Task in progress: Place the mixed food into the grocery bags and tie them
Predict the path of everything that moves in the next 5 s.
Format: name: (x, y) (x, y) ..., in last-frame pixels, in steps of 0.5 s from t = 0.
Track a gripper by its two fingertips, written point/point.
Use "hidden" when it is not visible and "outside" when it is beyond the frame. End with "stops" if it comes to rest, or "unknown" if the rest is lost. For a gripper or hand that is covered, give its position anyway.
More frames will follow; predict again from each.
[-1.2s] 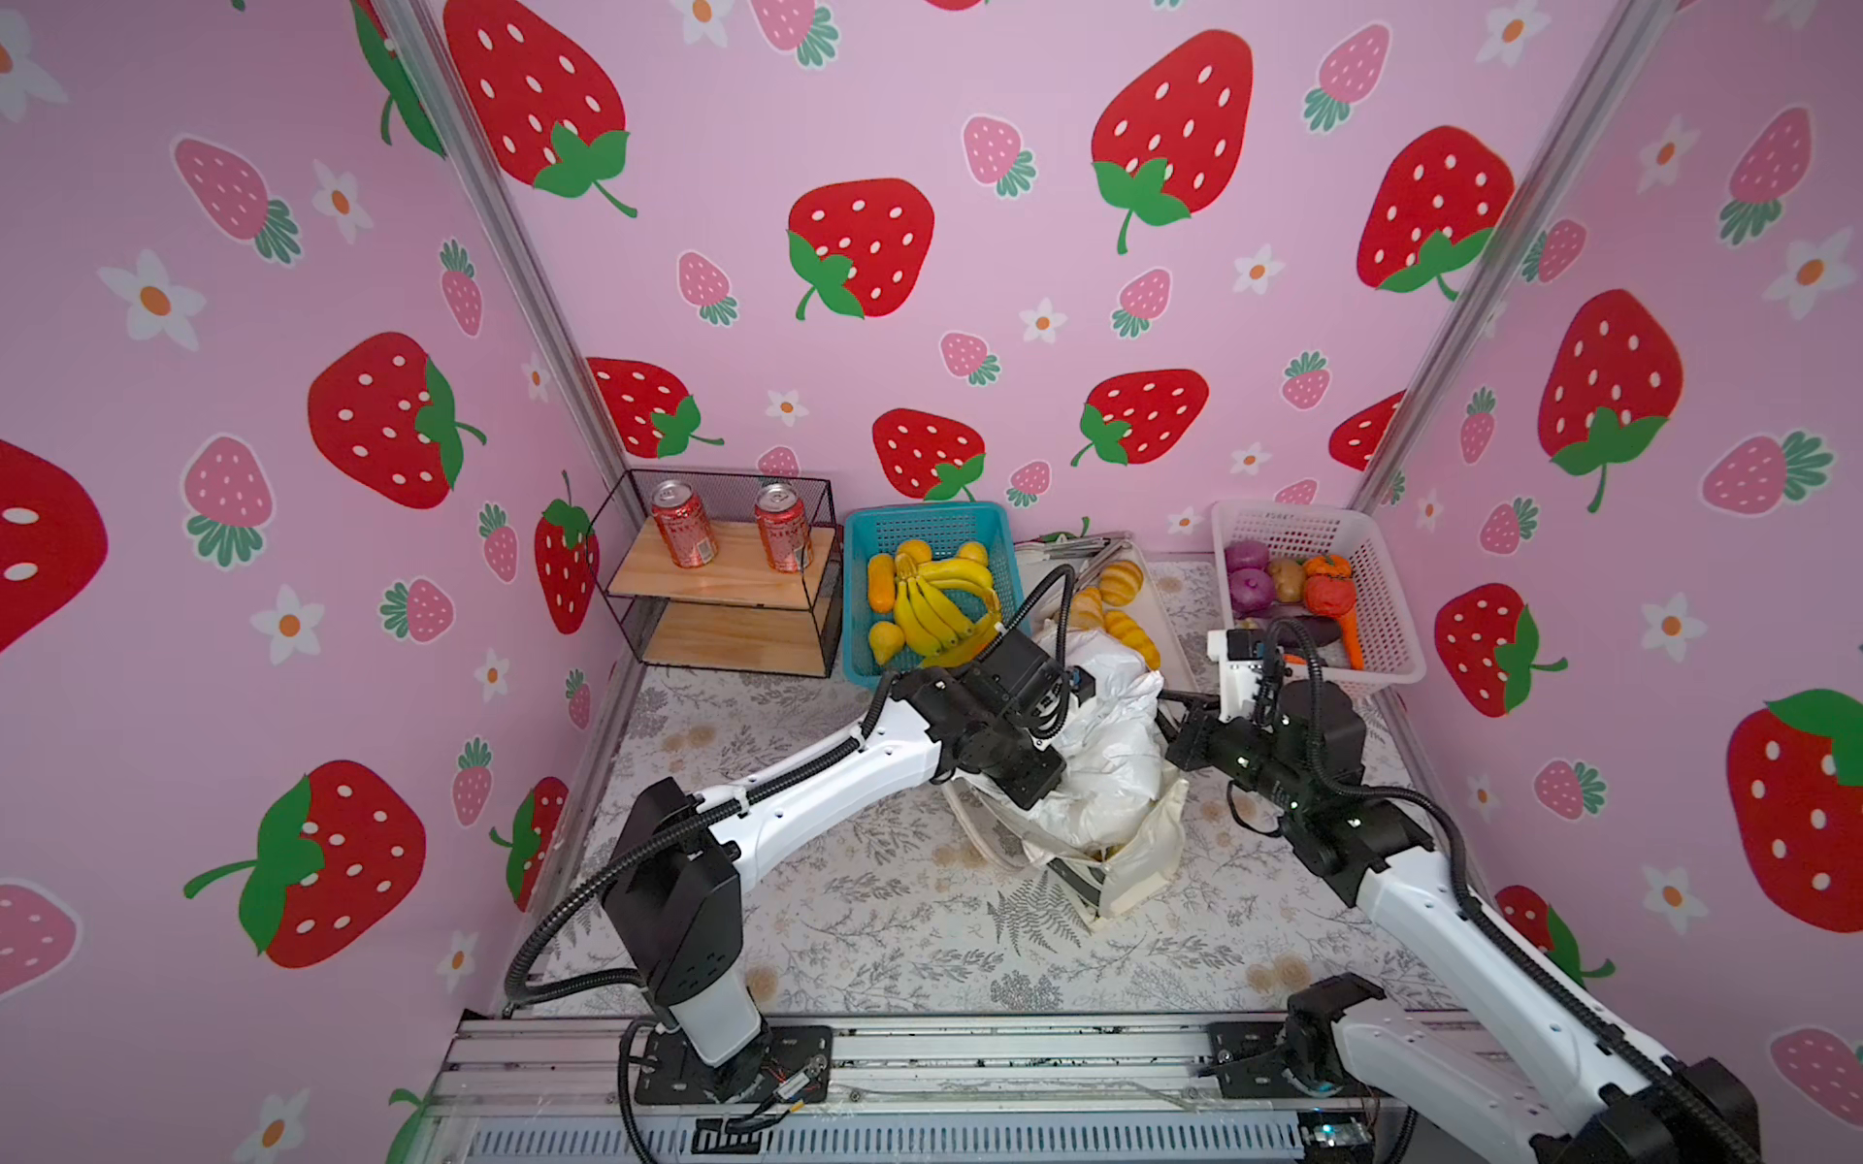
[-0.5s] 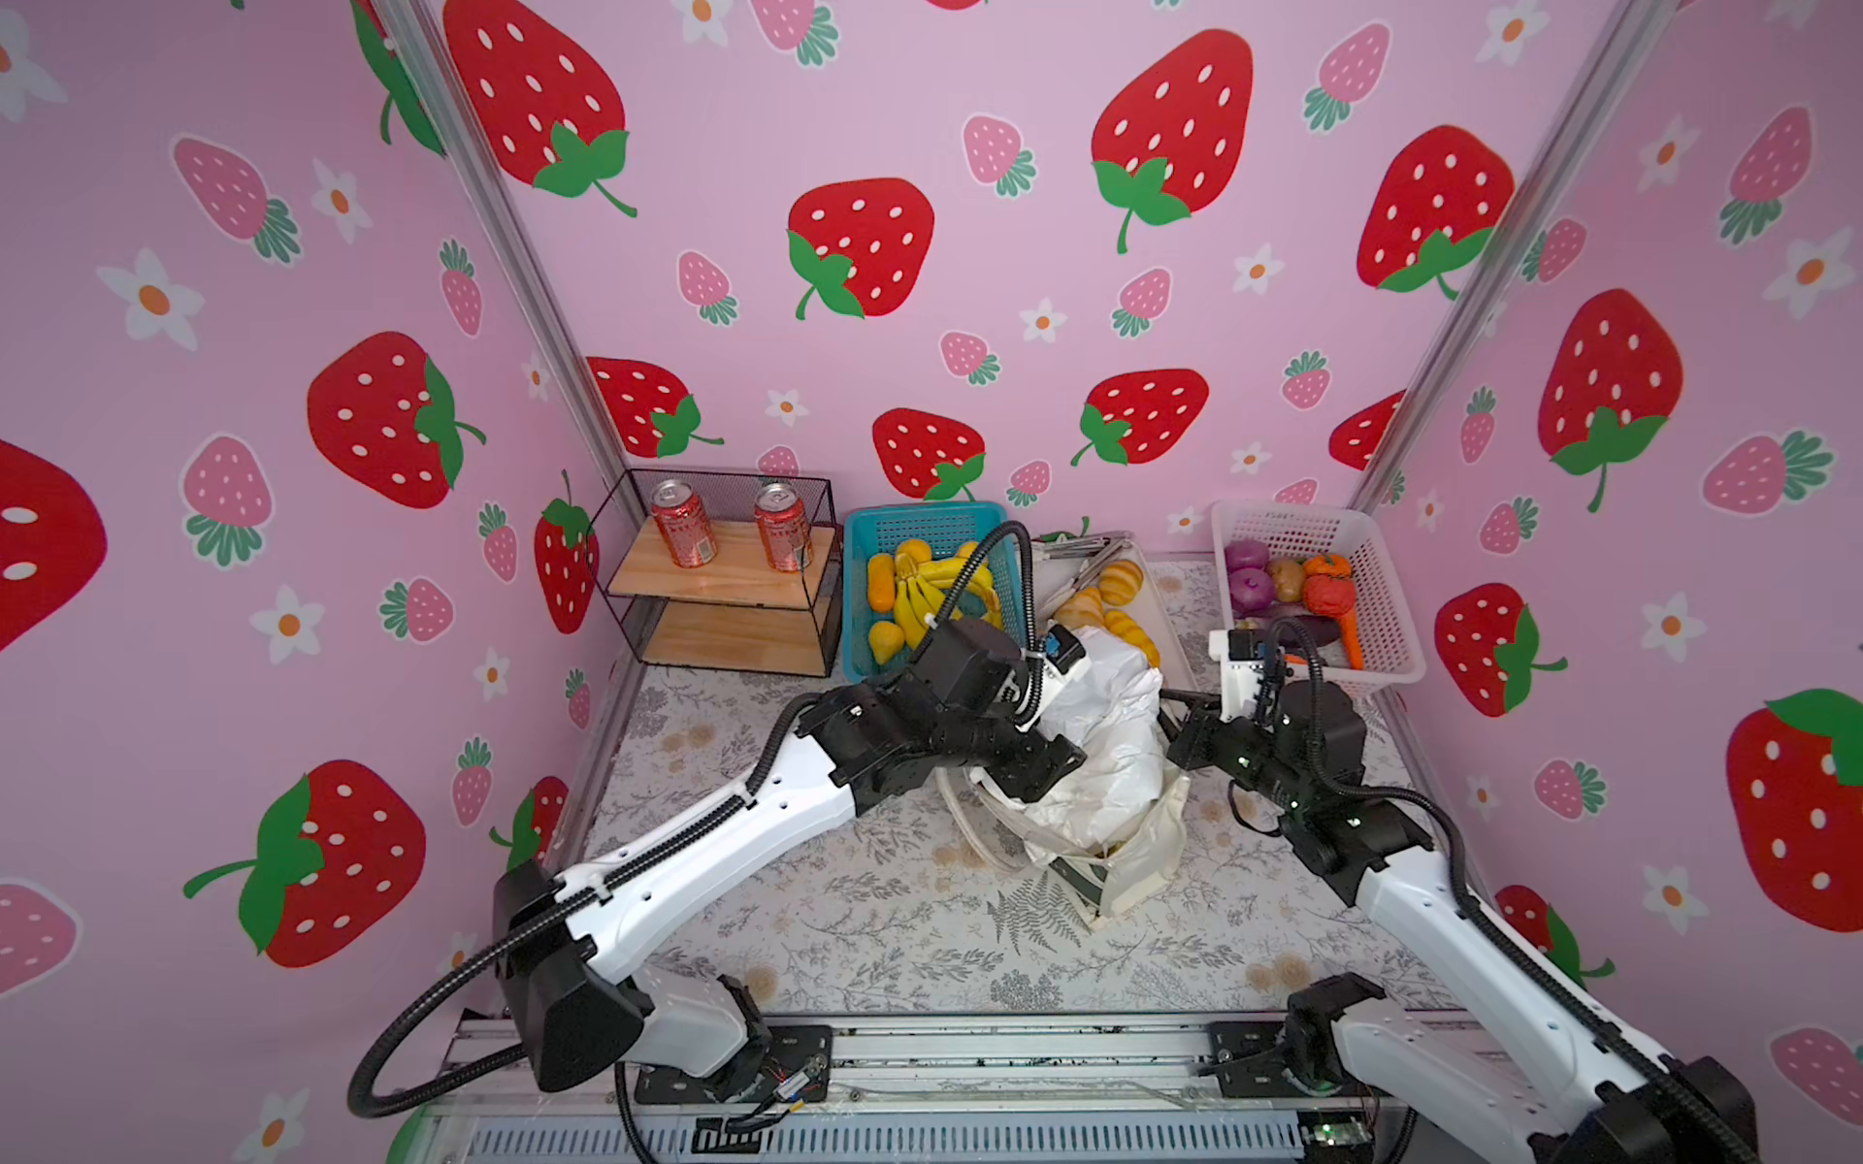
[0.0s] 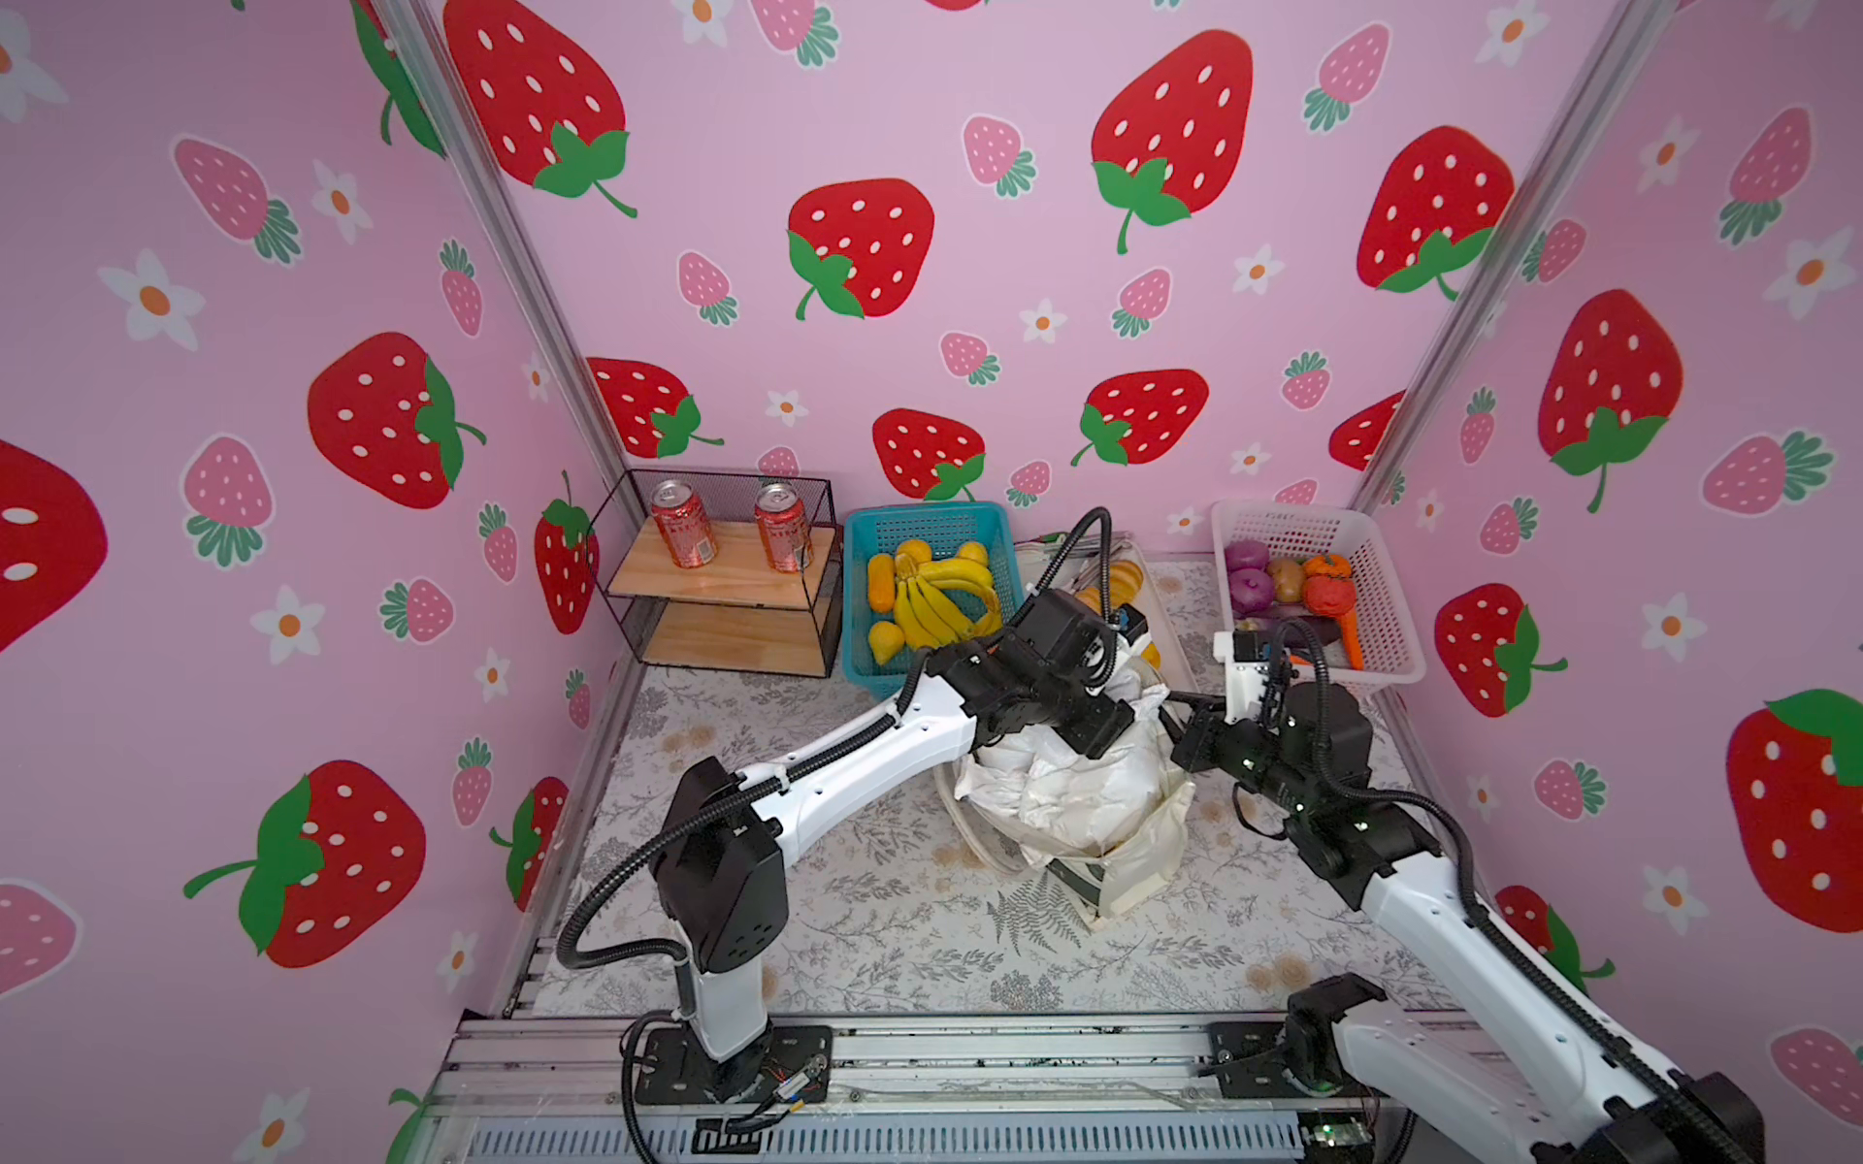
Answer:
robot's left gripper: (1095, 693)/(1133, 729) (1106, 705)/(1138, 739) (1086, 680)/(1137, 727) (931, 742)/(979, 758) (947, 776)/(992, 788) (866, 739)/(924, 740) (853, 744)/(911, 743) (885, 763)/(936, 761) (960, 778)/(980, 777) (964, 773)/(966, 773) (943, 771)/(945, 771)
robot's right gripper: (1150, 692)/(1151, 692) (1158, 691)/(1159, 691) (1161, 686)/(1165, 686) (1161, 676)/(1175, 674) (1171, 655)/(1201, 647) (986, 761)/(1018, 712) (954, 769)/(966, 745) (991, 738)/(991, 738) (1012, 751)/(1012, 751) (1033, 721)/(1054, 702) (1013, 753)/(1023, 743)

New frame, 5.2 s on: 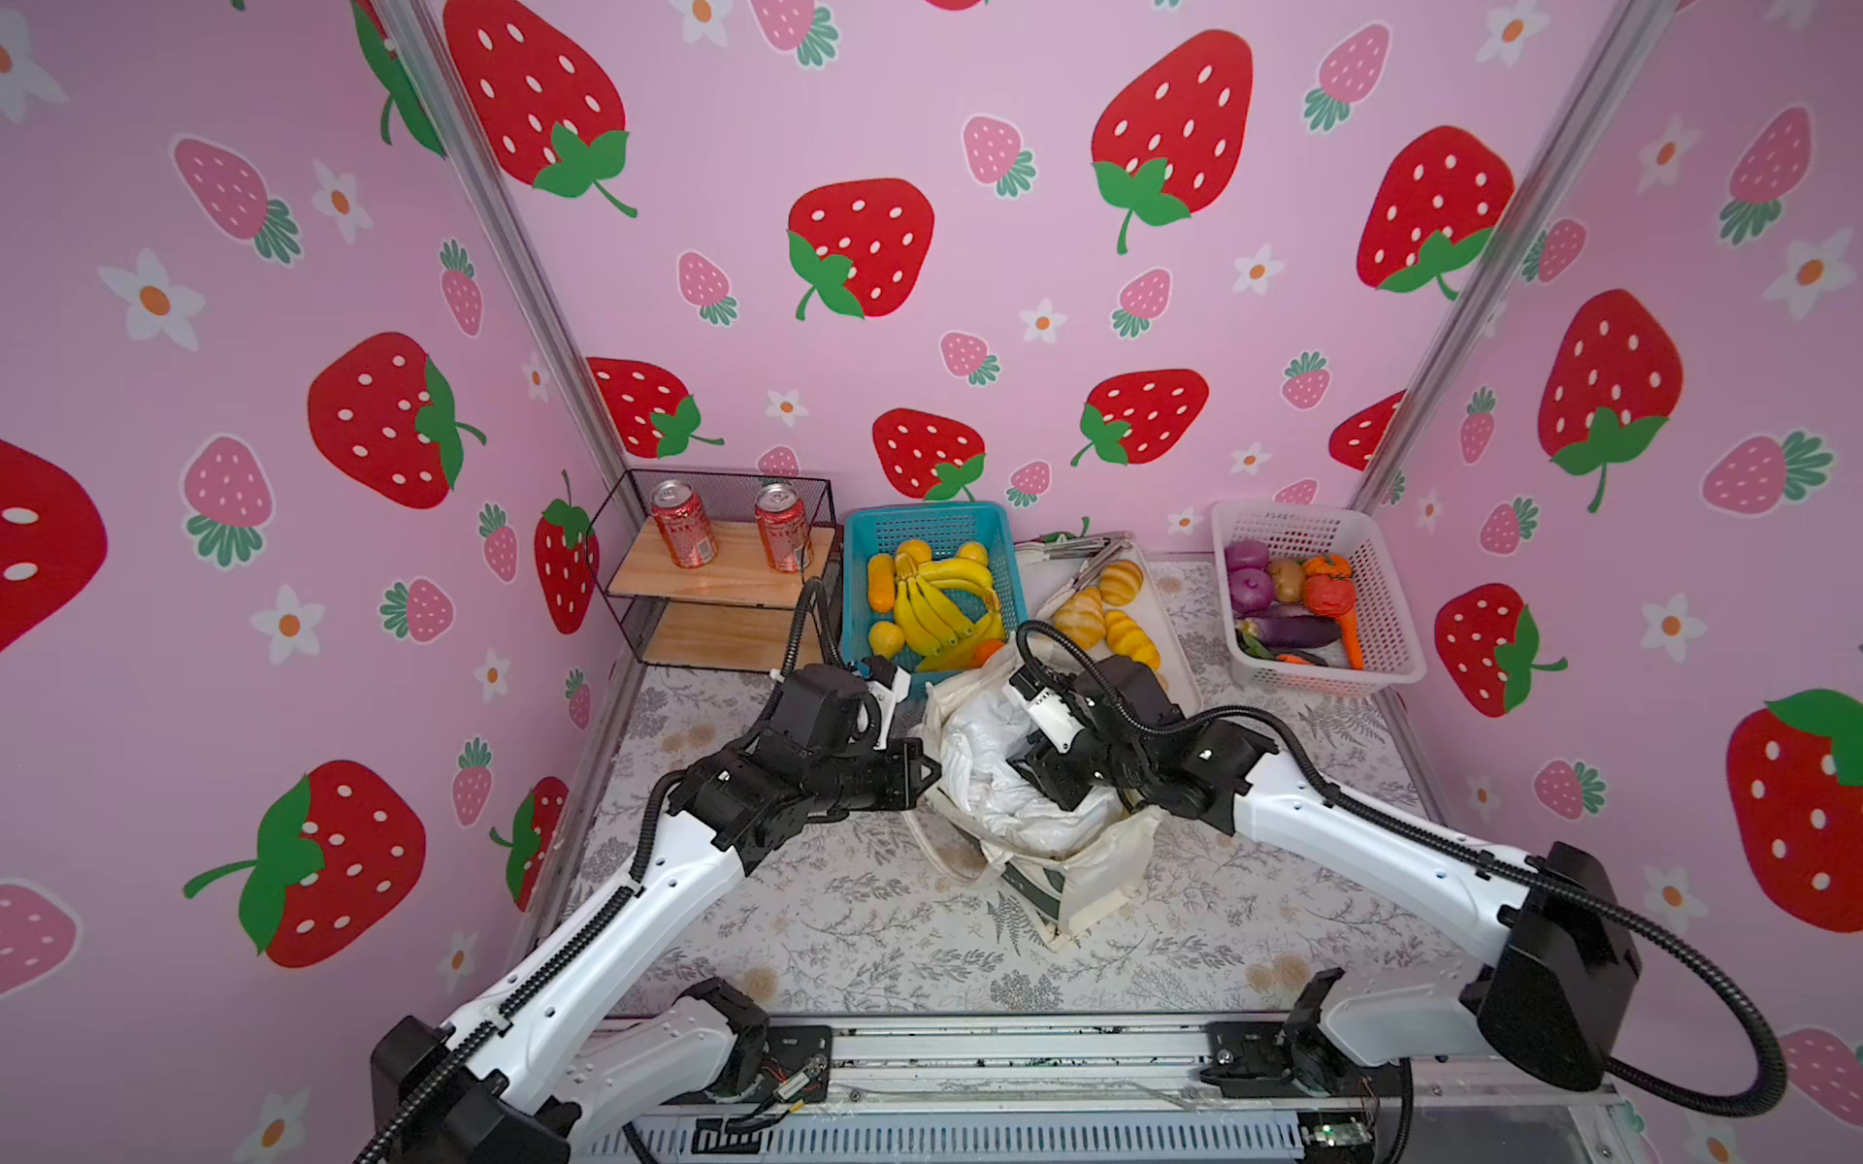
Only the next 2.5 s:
robot's left gripper: (937, 770)/(938, 770) (873, 716)/(930, 718) (728, 725)/(807, 708) (722, 741)/(791, 728) (737, 731)/(804, 722) (737, 731)/(805, 722)
robot's right gripper: (1000, 758)/(1021, 739) (1120, 626)/(1191, 603) (1246, 680)/(1322, 700) (1256, 701)/(1329, 722) stops

